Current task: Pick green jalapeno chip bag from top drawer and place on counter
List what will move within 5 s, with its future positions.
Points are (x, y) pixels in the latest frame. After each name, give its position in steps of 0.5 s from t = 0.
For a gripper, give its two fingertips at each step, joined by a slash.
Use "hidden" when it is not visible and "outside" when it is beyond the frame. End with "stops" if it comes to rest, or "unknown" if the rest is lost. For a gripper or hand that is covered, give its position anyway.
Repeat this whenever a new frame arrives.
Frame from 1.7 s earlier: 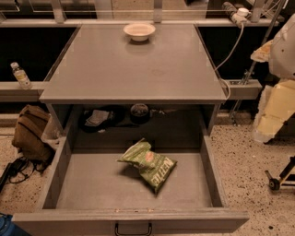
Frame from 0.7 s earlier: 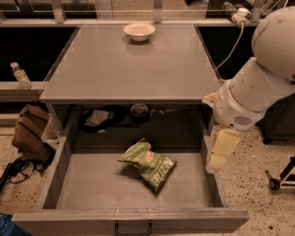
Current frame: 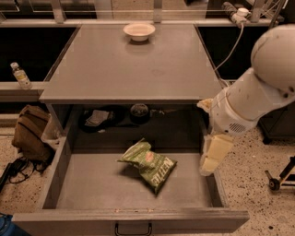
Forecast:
green jalapeno chip bag: (148, 165) (148, 165) (148, 165) (148, 165) (148, 165) (148, 164) (147, 164) (150, 162) (148, 150) (154, 149) (155, 127)
robot gripper: (197, 105)/(204, 173) (181, 109)/(187, 174) (165, 114)/(169, 174) (156, 119)/(159, 178) (144, 130)/(148, 181) (135, 140)/(140, 178) (132, 149)/(136, 166) (136, 147)/(138, 163) (137, 134)/(138, 153) (143, 132)/(144, 152) (142, 111)/(144, 132)

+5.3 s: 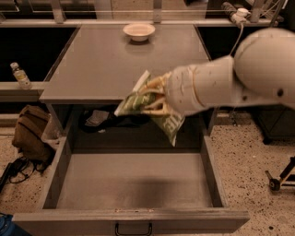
green jalapeno chip bag: (153, 106) (146, 79) (141, 65) (138, 59) (136, 53) (133, 63) (131, 68) (131, 68) (131, 68) (135, 72) (137, 74)
robot gripper: (140, 91)/(142, 111) (133, 64)/(135, 84) (128, 51)/(130, 71) (125, 46)/(128, 65) (124, 41)/(126, 58) (123, 51)/(125, 66) (120, 56)/(123, 70) (120, 56)/(123, 70) (120, 56)/(123, 70) (121, 43)/(127, 85) (122, 33)/(130, 91)

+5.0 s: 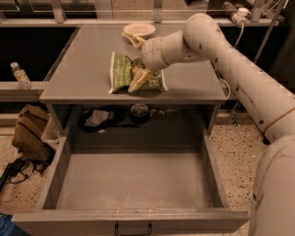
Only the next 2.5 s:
robot gripper: (122, 33)/(130, 91) (136, 21)/(143, 88) (156, 0)/(157, 76) (181, 0)/(181, 75) (207, 0)/(204, 74) (224, 0)/(219, 73)

